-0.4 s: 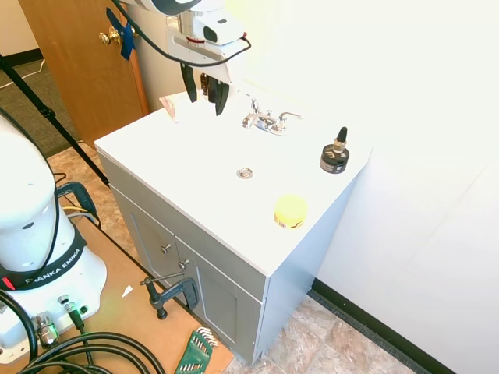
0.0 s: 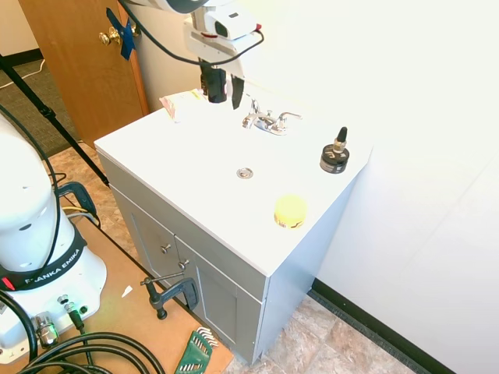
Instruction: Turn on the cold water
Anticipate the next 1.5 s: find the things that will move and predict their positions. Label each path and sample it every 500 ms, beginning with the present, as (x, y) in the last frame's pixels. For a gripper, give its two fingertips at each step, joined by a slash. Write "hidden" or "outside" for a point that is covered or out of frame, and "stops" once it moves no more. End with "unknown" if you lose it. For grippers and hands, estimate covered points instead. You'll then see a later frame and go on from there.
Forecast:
robot gripper with black fingers: (212, 96)/(235, 109) (279, 94)/(297, 107) (287, 109)/(304, 121) (290, 120)/(306, 132)

